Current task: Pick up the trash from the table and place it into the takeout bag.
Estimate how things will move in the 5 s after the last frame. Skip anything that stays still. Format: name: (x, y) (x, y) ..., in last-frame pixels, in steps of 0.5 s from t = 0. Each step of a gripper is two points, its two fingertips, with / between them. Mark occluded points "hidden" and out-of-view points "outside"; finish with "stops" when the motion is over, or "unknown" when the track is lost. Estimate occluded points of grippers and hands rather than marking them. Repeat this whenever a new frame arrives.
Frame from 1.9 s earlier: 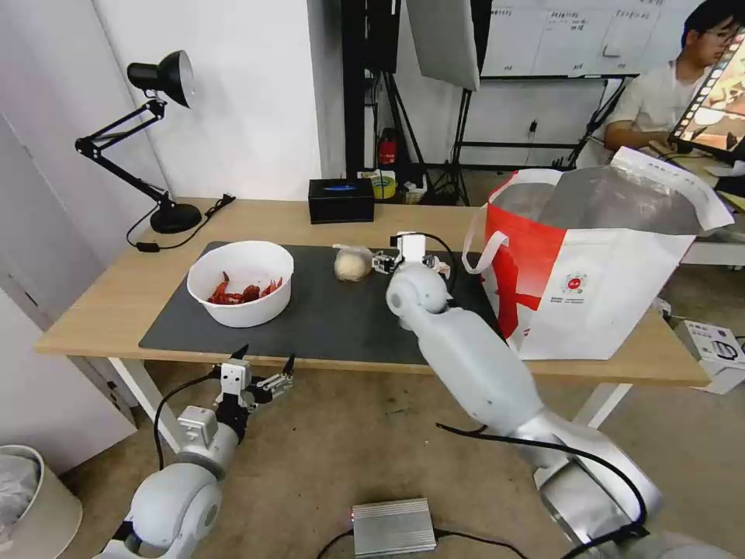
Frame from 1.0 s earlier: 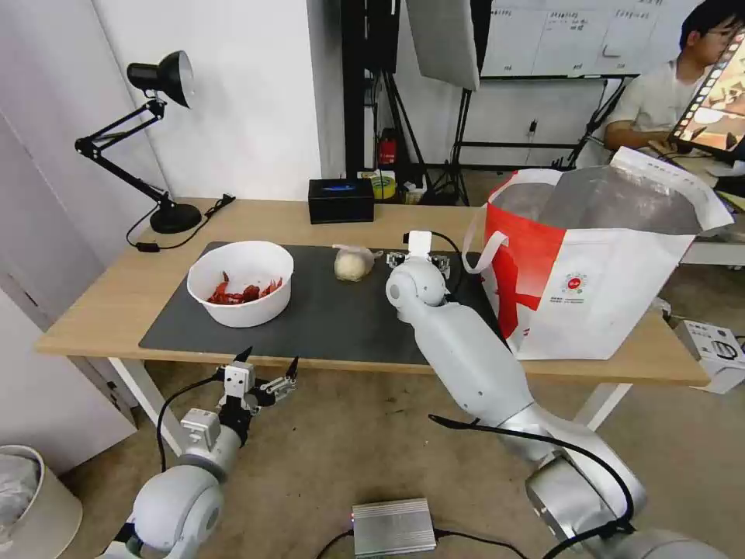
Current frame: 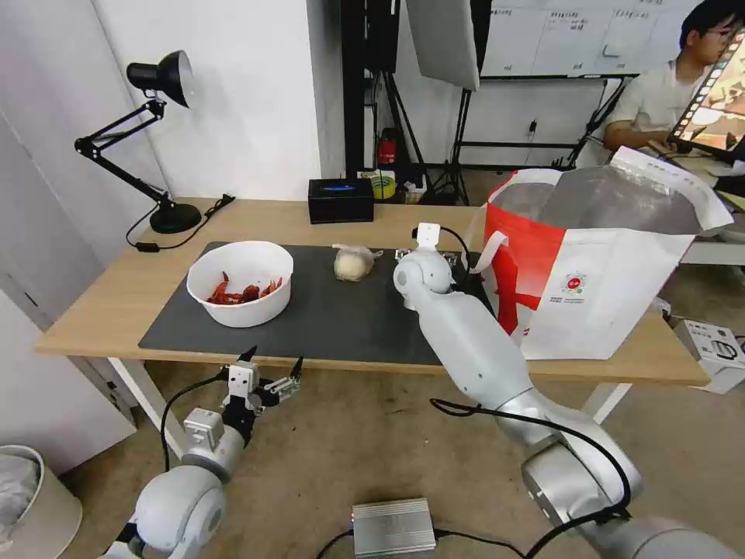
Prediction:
crumpled white tissue: hidden hidden hidden hidden hidden hidden hidden hidden hidden (419, 201) (411, 182)
robot's left gripper: (254, 349)/(302, 359) (257, 350)/(305, 360) (259, 351)/(307, 361) (256, 347)/(305, 358) (257, 345)/(306, 356) (258, 344)/(307, 355) (259, 343)/(308, 355) (256, 342)/(305, 353) (252, 343)/(302, 353) (244, 345)/(295, 354) (227, 350)/(280, 357)
robot's right gripper: (447, 255)/(408, 250) (445, 250)/(406, 246) (450, 257)/(411, 253) (446, 264)/(408, 260) (448, 268)/(410, 264) (444, 267)/(417, 264) (435, 266)/(429, 265) (434, 254)/(434, 254) (432, 239)/(431, 239) (416, 219)/(416, 219) (394, 193)/(393, 193)

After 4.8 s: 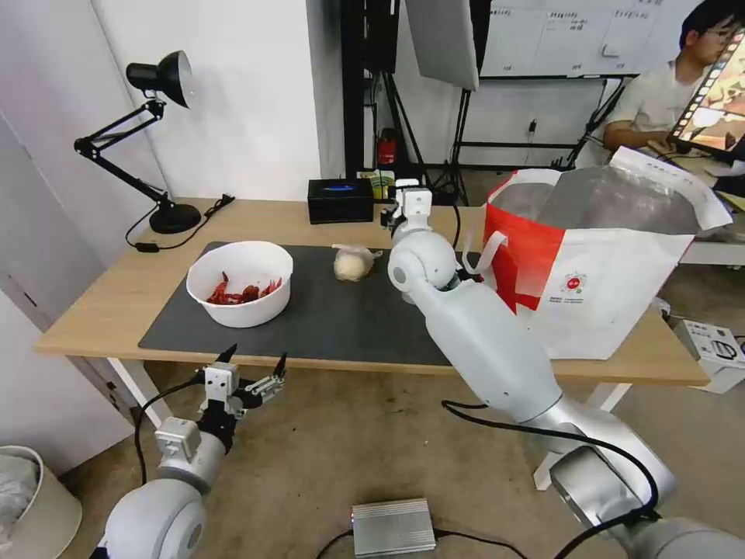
crumpled white tissue: (407, 186) (416, 175) (457, 148) (510, 134) (548, 151) (570, 161) hidden hidden hidden hidden hidden
robot's right gripper: (398, 201)/(398, 201) (412, 186)/(412, 186) (453, 150)/(453, 150) (523, 135)/(522, 135) (562, 155)/(562, 155) (574, 177)/(573, 177) (584, 180)/(551, 177) (604, 177)/(540, 172) (544, 161)/(485, 156) (486, 241)/(434, 253) (482, 317)/(432, 330)

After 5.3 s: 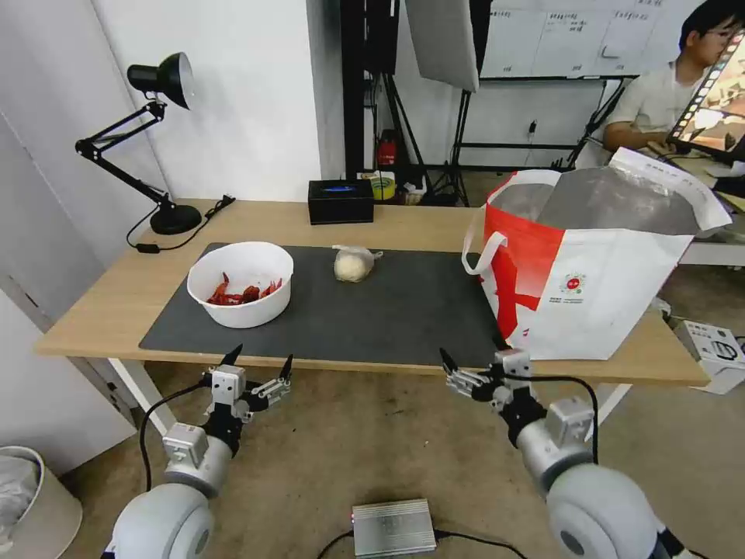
robot's left gripper: (239, 348)/(292, 357) (241, 350)/(293, 361) (242, 349)/(294, 361) (248, 349)/(298, 361) (262, 353)/(311, 366) (249, 352)/(299, 364) (243, 354)/(293, 365) stops
robot's right gripper: (496, 344)/(443, 354) (509, 364)/(455, 370) (513, 365)/(459, 370) (511, 358)/(458, 362) (473, 304)/(428, 311) (429, 261)/(390, 268) (395, 248)/(357, 255) (382, 249)/(345, 255) (362, 237)/(326, 244) (360, 250)/(325, 258) (363, 260)/(328, 269)

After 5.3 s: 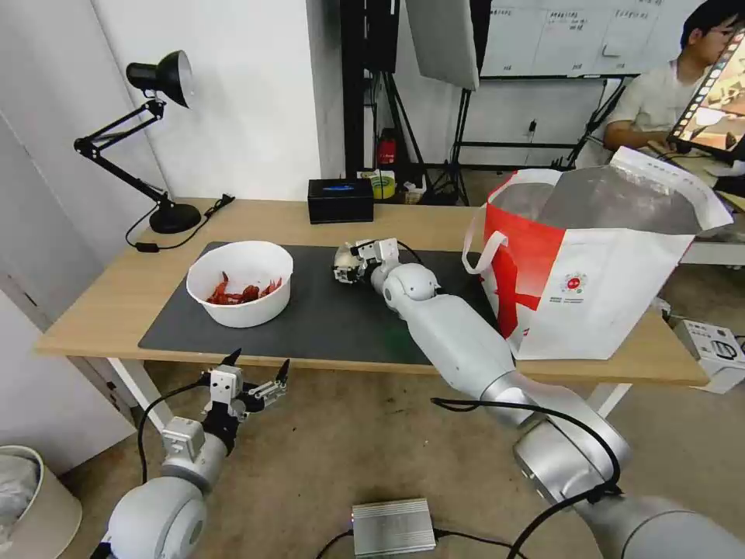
bun in clear plastic bag: (352, 260) (358, 251) (364, 242) (365, 232) (392, 198) (477, 167) (567, 161) (624, 165) (607, 179) (596, 187) hidden
robot's left gripper: (238, 352)/(289, 361) (238, 351)/(289, 361) (237, 350)/(289, 360) (227, 348)/(280, 358) (221, 349)/(276, 358) (227, 351)/(281, 359) (239, 350)/(293, 359) stops
robot's right gripper: (361, 262)/(336, 268) (354, 265)/(347, 267) (360, 245)/(357, 246) (363, 238)/(361, 239) (383, 212)/(380, 213) (483, 168)/(479, 169) (579, 177)/(574, 177) (618, 178)/(614, 179) (603, 191)/(590, 192) (626, 190)/(574, 192) (638, 196)/(570, 198)

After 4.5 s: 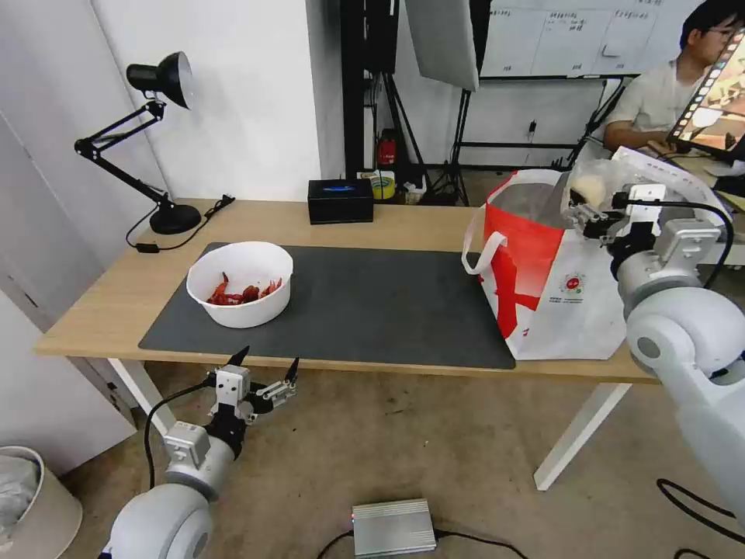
robot's left gripper: (246, 350)/(298, 360) (245, 350)/(298, 360) (244, 350)/(298, 360) (244, 349)/(297, 358) (247, 350)/(300, 360) (247, 351)/(300, 360) (245, 347)/(299, 357) (236, 341)/(291, 351) (236, 339)/(290, 349) stops
robot's right gripper: (626, 190)/(574, 192) (638, 196)/(570, 198) (635, 200)/(567, 204) (625, 212)/(561, 215) (622, 206)/(562, 198) (625, 203)/(565, 193) (596, 160)/(538, 165) (567, 199)/(507, 218) (539, 293)/(483, 310) (535, 344)/(480, 354) (536, 367)/(480, 373)

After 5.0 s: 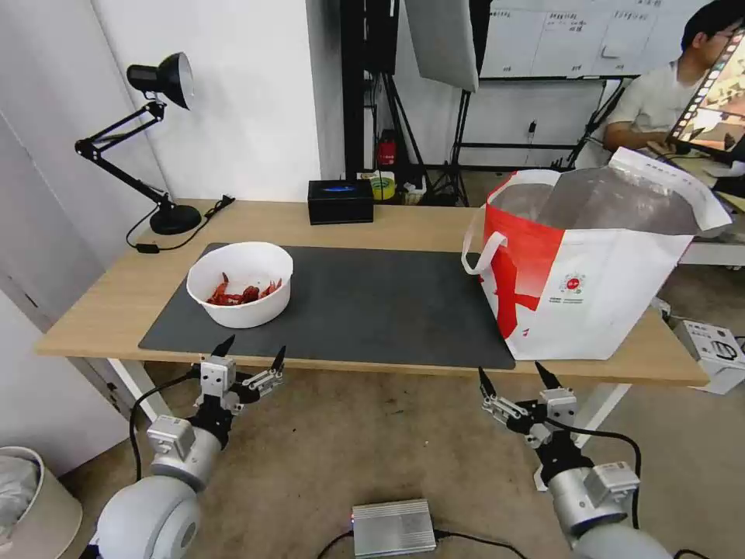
white bowl of crayfish shells: (241, 283) (241, 283) (241, 283) (241, 283) (241, 283) (241, 283) (241, 283) (240, 284) (237, 288) (240, 289) (263, 279)
robot's left gripper: (232, 339)/(285, 349) (229, 340)/(282, 350) (196, 315)/(250, 321) (184, 275)/(234, 271) (174, 263)/(224, 261) (170, 271)/(218, 268) (166, 286)/(213, 280) (176, 289)/(214, 284) (186, 288)/(200, 286) (195, 285)/(195, 285) (215, 258)/(216, 258)

